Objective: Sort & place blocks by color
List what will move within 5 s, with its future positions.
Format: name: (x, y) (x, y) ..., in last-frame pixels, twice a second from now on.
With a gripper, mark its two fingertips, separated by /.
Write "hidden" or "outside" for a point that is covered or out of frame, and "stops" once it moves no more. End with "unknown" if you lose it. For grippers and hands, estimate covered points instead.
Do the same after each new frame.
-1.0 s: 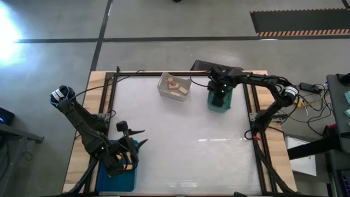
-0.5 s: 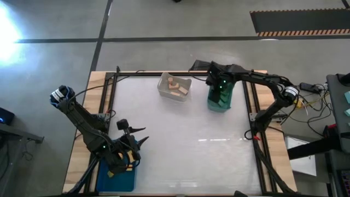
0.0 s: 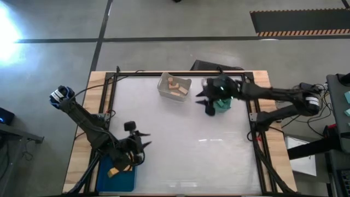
robot's left gripper: (150, 134)/(151, 140) (156, 140)/(156, 140) (143, 126)/(143, 126) (137, 113)/(137, 113) (138, 111)/(138, 111) (139, 112)/(139, 112) (140, 113)/(140, 113) (141, 114)/(141, 114) stops
robot's right gripper: (196, 101)/(196, 96) (199, 112)/(199, 108) (205, 114)/(205, 112) (213, 109)/(213, 107) (216, 110)/(216, 108) (218, 108)/(219, 107) (220, 107)/(220, 106) (226, 102)/(226, 101) (223, 104)/(223, 102) (220, 111)/(220, 110) (219, 112)/(219, 111)

